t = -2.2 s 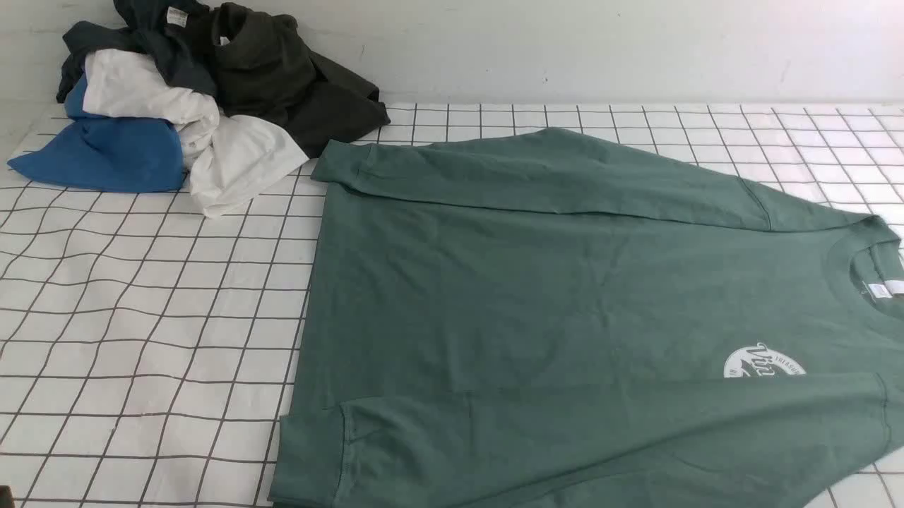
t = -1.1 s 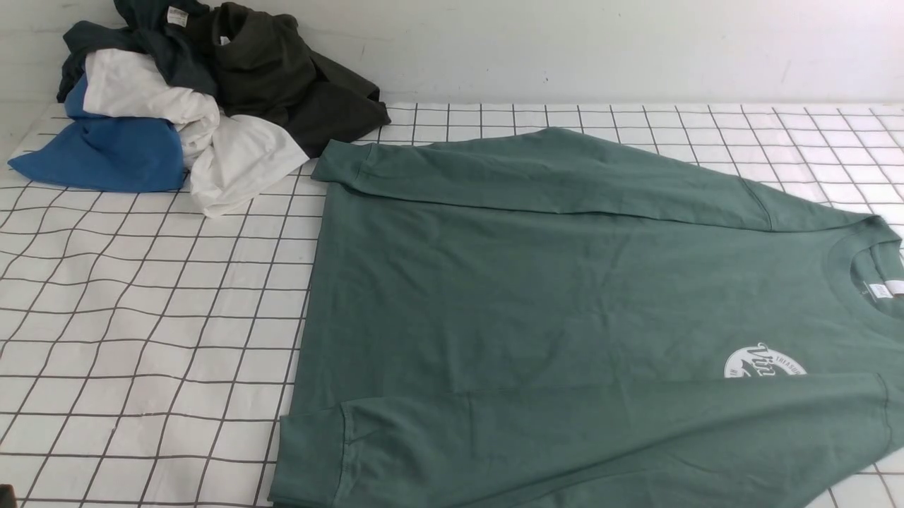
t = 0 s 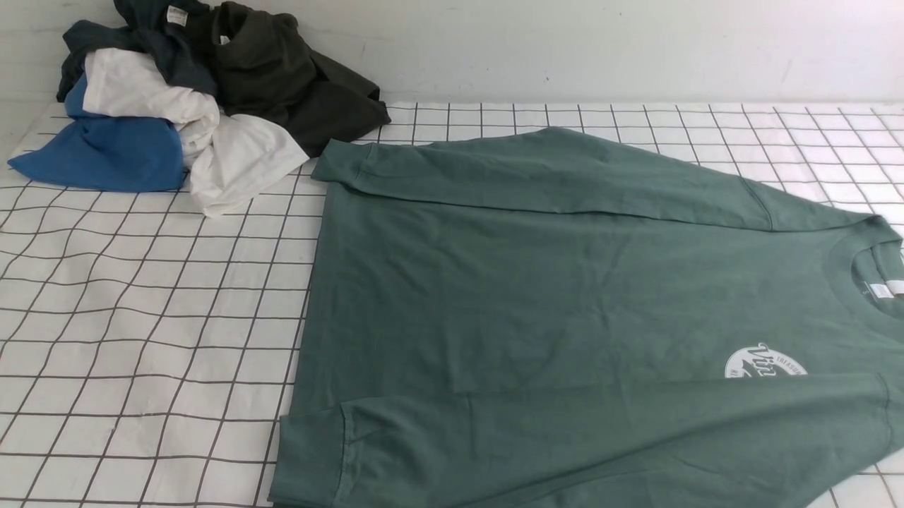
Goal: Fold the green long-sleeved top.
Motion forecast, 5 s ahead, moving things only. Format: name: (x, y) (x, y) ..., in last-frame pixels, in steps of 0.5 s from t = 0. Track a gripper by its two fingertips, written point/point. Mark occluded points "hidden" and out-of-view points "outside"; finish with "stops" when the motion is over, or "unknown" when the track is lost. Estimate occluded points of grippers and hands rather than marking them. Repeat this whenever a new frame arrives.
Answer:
green long-sleeved top: (582, 333) (582, 333) (578, 331) (574, 329) (571, 327) (571, 327) (571, 327) (570, 328) (570, 334) (567, 339) (565, 341)
robot's left gripper: outside (245, 390)/(253, 393) (289, 430)/(310, 436) (294, 298)/(295, 298) (302, 244)/(306, 246) (303, 146)/(333, 155) (318, 163)/(352, 163) (337, 165)/(340, 165) (324, 83)/(327, 83) (295, 342)/(298, 343) (267, 346)/(316, 372)
robot's right gripper: outside (821, 422)/(821, 422) (663, 441)/(663, 441) (663, 442)/(663, 442) (663, 442)/(663, 442) (660, 395)/(660, 395) (654, 372)/(654, 372) (646, 383)/(646, 383) (663, 353)/(663, 353) (686, 319)/(686, 319) (682, 347)/(682, 347)

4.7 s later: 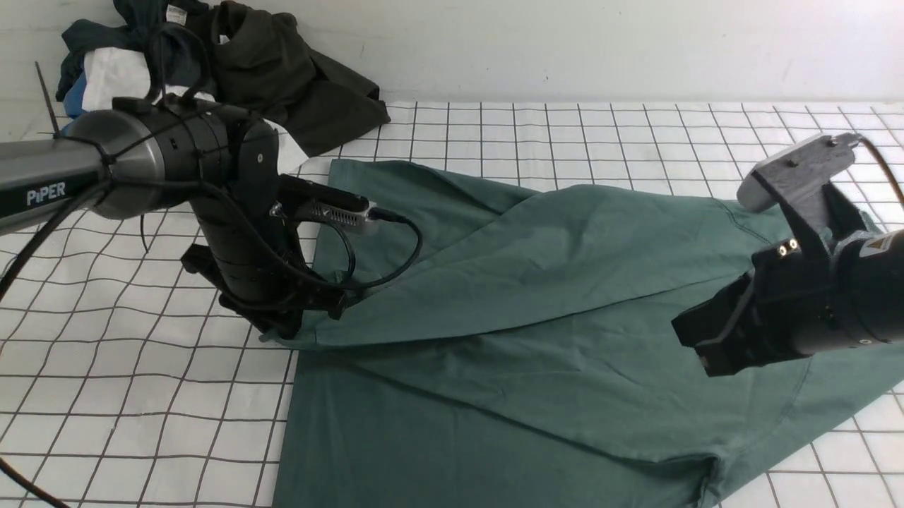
green long-sleeved top: (565, 341) (565, 341) (558, 329) (551, 316) (548, 311) (529, 306) (522, 304) (530, 307) (530, 304) stops
robot's left gripper: (277, 328)/(294, 334) (292, 467)/outside outside (198, 326)/(200, 328) (182, 327)/(184, 328) (158, 347)/(160, 348) (202, 184)/(204, 186) (258, 209)/(281, 223) (320, 209)/(345, 219) (332, 360)/(338, 363) (331, 314)/(337, 317)
robot's right gripper: (683, 329)/(683, 329) (678, 348)/(678, 348) (673, 346)/(673, 346) (734, 406)/(738, 395) (786, 482)/(787, 436) (846, 370)/(847, 368) (850, 283)/(851, 281) (795, 262)/(815, 247) (649, 326)/(650, 326) (569, 246)/(569, 246) (660, 173)/(660, 173)

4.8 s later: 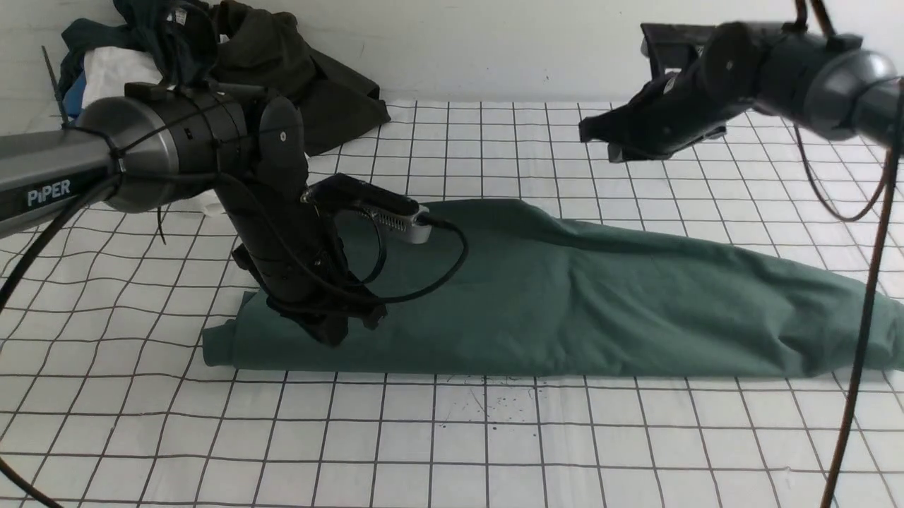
green long-sleeved top: (530, 299) (530, 299) (530, 299) (530, 299) (550, 296) (537, 297) (515, 300) (494, 303) stops
robot's left gripper: (333, 339)/(340, 342) (274, 341)/(281, 344) (224, 272)/(232, 274) (86, 196)/(97, 200) (88, 209)/(99, 214) (105, 224)/(116, 228) (127, 228)/(137, 231) (129, 207)/(140, 210) outside outside outside
robot's right gripper: (614, 154)/(614, 154) (784, 293)/(785, 293) outside outside (868, 347)/(877, 349) (877, 130)/(882, 130) (393, 256)/(399, 255) (374, 203)/(401, 199) (331, 332)/(332, 332) outside outside

